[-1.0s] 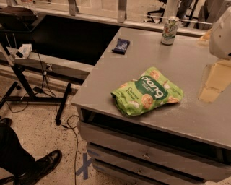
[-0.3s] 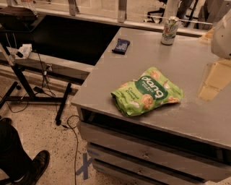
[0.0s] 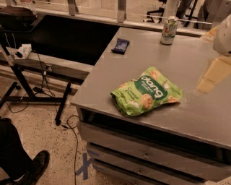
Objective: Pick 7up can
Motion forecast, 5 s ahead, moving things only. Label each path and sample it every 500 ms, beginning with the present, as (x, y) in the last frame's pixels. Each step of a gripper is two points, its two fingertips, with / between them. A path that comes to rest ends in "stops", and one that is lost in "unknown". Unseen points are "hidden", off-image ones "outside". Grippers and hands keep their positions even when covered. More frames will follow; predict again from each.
robot gripper with yellow fingers: (201, 91)/(201, 38) (191, 69)/(199, 30) (187, 49)/(195, 35) (183, 42)/(192, 31) (181, 43)/(190, 31) (174, 45)/(184, 33) (160, 50)/(172, 38) (156, 46)/(171, 33) (154, 42)/(172, 29) (158, 37)/(174, 27) (163, 33)/(174, 28)

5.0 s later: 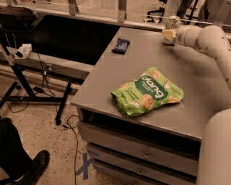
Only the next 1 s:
white and green 7up can: (172, 30) (170, 31) (161, 32)
robot gripper with yellow fingers: (163, 33)/(174, 28) (161, 34)/(171, 28) (152, 33)/(162, 27)

